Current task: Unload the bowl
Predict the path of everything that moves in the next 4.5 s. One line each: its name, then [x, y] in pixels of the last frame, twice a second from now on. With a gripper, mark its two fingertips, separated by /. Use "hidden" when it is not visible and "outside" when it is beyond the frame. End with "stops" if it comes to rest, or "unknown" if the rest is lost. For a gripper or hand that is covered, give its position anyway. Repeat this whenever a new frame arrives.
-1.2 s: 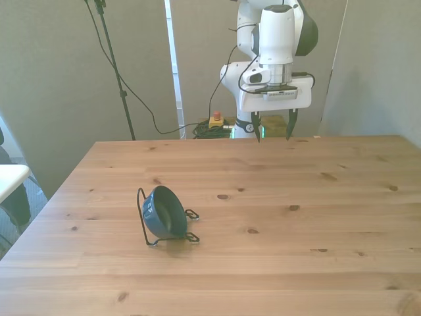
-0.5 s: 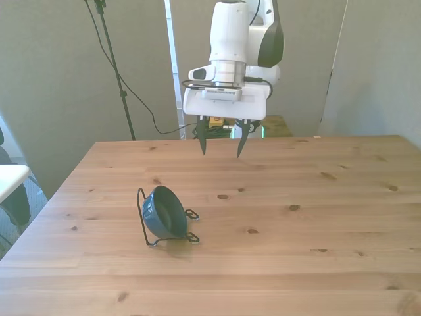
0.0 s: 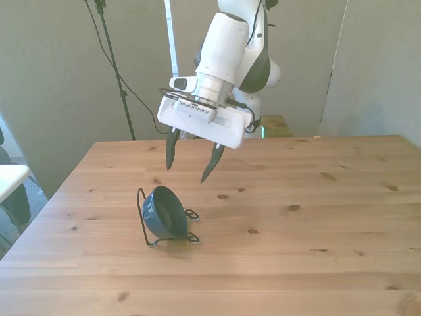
blue bowl: [164, 213] [164, 213] [164, 213] [164, 213] [165, 213] [176, 212] [225, 207] [266, 203] [273, 201] [280, 200]
gripper: [172, 167]/[202, 179] [154, 181]/[183, 198] [147, 183]/[174, 202] [148, 183]/[174, 203] [152, 187]/[168, 199] [156, 190]/[162, 195] [169, 184]/[169, 184] [247, 192]/[247, 192] [257, 198]/[257, 198] [254, 200]/[255, 200]

